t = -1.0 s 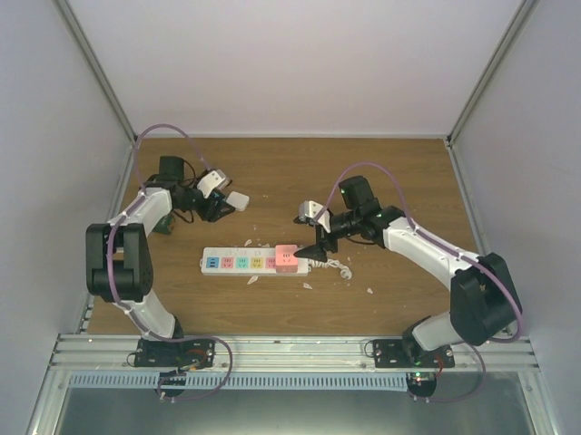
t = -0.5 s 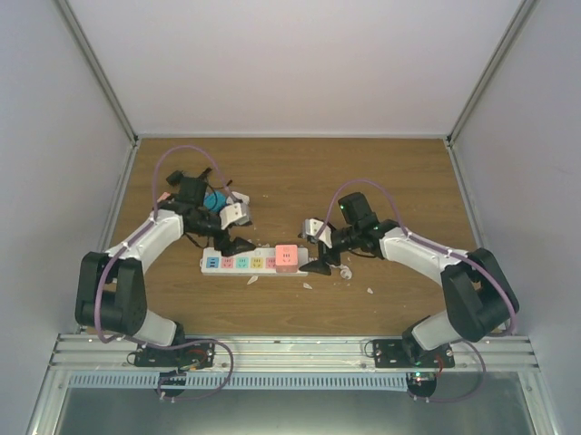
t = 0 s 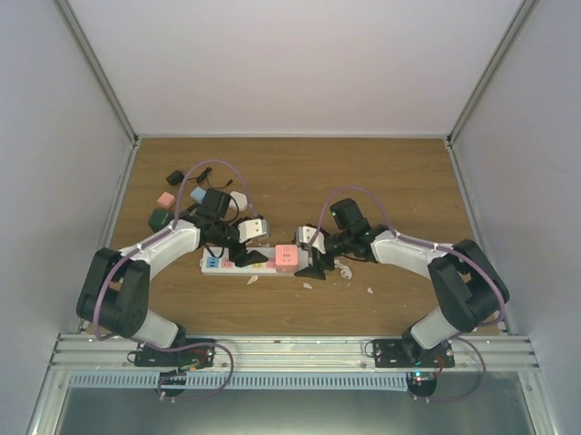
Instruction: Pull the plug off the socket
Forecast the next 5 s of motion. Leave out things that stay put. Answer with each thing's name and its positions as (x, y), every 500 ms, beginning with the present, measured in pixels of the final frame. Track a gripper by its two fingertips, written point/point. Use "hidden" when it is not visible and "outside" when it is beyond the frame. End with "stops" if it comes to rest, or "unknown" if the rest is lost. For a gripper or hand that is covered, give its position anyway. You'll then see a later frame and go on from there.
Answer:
pink cube plug: (287, 258) (287, 258) (287, 258) (288, 258) (284, 251) (291, 229) (290, 195) (290, 183) (288, 183) (255, 188) (216, 197)
robot's left gripper: (264, 237)/(267, 260) (260, 245)/(264, 265) (261, 243)/(265, 262) (263, 243)/(267, 260) (263, 243)/(267, 259) (256, 214)/(264, 235) (266, 186)/(278, 217) (279, 175)/(295, 199) (284, 174)/(297, 192) (251, 179)/(264, 195) (211, 194)/(225, 206)
robot's right gripper: (295, 274)/(293, 243) (288, 275)/(285, 244) (287, 267)/(285, 247) (287, 267)/(286, 247) (284, 261)/(283, 240) (290, 237)/(293, 218) (289, 196)/(297, 183) (288, 182)/(297, 176) (289, 177)/(301, 174) (297, 184)/(311, 168) (301, 213)/(311, 189)

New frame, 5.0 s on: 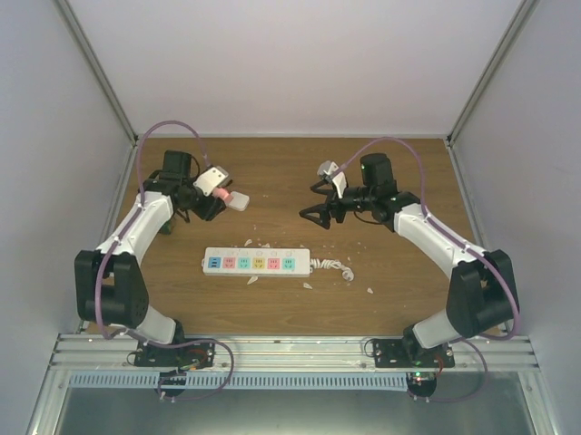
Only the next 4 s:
pink cube plug: (217, 197) (209, 206) (200, 215) (193, 223) stops
white power strip: (257, 262) (257, 262) (257, 262) (257, 262) (257, 262) (293, 247) (352, 227) (391, 220) (399, 220)
robot's left gripper: (209, 195)/(224, 207) (189, 216)/(204, 227) (184, 220)/(201, 233) (184, 212)/(206, 229) (186, 205)/(208, 222) (187, 200)/(209, 218) (191, 191)/(213, 208) (192, 183)/(216, 199) (191, 179)/(215, 191)
robot's right gripper: (301, 214)/(311, 189) (296, 236)/(304, 209) (280, 256)/(284, 228) (269, 269)/(269, 240) (273, 278)/(271, 251) (297, 265)/(301, 242) (355, 243)/(370, 226) (389, 231)/(417, 223) (387, 199)/(416, 189)

